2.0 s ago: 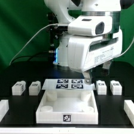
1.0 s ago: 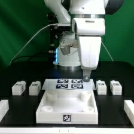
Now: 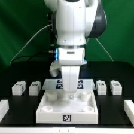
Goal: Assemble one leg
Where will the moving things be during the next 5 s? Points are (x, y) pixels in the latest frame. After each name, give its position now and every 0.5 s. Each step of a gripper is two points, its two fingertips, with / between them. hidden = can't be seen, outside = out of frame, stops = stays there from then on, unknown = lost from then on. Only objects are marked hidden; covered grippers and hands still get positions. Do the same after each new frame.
white square tabletop: (68, 106) (67, 108) (69, 110) (74, 110) (90, 113) (100, 115) stops
robot gripper: (71, 99)/(71, 89) (70, 98)/(70, 93) (71, 97)/(71, 95) (75, 98)/(75, 95) (89, 101)/(89, 98) (98, 104)/(97, 100) (99, 105)/(97, 99) (99, 107)/(96, 96) (99, 107)/(96, 96) (104, 100)/(108, 92) (110, 92)/(122, 87)

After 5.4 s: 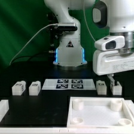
white table leg: (116, 88) (116, 88) (116, 88) (116, 88) (116, 88) (116, 88) (117, 87) (117, 84) (118, 72) (117, 76) (123, 69)
robot gripper: (115, 85)/(133, 83) (112, 84)/(132, 83) (110, 84)/(130, 83) (109, 84)/(128, 84) (109, 87)/(126, 86) (108, 89)/(124, 89) (111, 89)/(122, 89) (112, 85)/(123, 84) (112, 70)/(125, 70) (110, 72)/(124, 71) (114, 61)/(130, 59)

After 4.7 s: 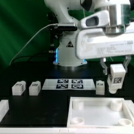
white table leg: (116, 78) (123, 77) (122, 98) (126, 102) (128, 105) (128, 104) (128, 104) (127, 104) (126, 104) (125, 105) (127, 108)
robot gripper: (109, 73)/(124, 71) (113, 70)/(130, 67) (113, 90)/(129, 88) (117, 95)/(132, 92) (119, 97)/(133, 94) (118, 97)/(133, 94) (119, 97)/(133, 94) (118, 96)/(133, 94) (117, 96)/(133, 93) (116, 97)/(133, 94) (118, 101)/(133, 98)

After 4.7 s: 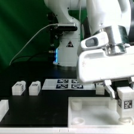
white table leg: (126, 105) (128, 110) (128, 110) (128, 110) (128, 110) (128, 110) (128, 110) (128, 110) (127, 110) (126, 110) (125, 110)
robot gripper: (117, 97)/(133, 95) (119, 103)/(133, 101) (115, 104)/(133, 101) (111, 104)/(133, 100) (111, 101)/(133, 97) (113, 95)/(133, 91) (111, 96)/(133, 91) (111, 102)/(133, 98) (116, 105)/(133, 103) (116, 106)/(133, 106) (115, 105)/(130, 108)

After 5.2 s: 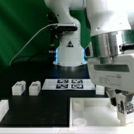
white table leg: (125, 111) (129, 111) stops
robot gripper: (114, 104)/(128, 108) (121, 104)/(123, 109) (121, 101)/(125, 112) (124, 102)/(129, 113) (120, 102)/(133, 110) (114, 104)/(133, 107) (120, 104)/(133, 108) (124, 105)/(131, 110) (116, 103)/(133, 110) (112, 104)/(133, 105) (117, 104)/(133, 105)

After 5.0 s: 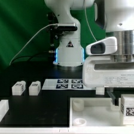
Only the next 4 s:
white table leg: (129, 112) (128, 112) (128, 112) (129, 112) (129, 112) (129, 112) (127, 112) stops
robot gripper: (117, 104)/(133, 105) (117, 103)/(132, 108) (124, 104)/(126, 110) (120, 100)/(133, 110) (116, 102)/(133, 107) (120, 104)/(133, 104) (119, 103)/(133, 108) (126, 105)/(129, 110) (126, 103)/(127, 114)

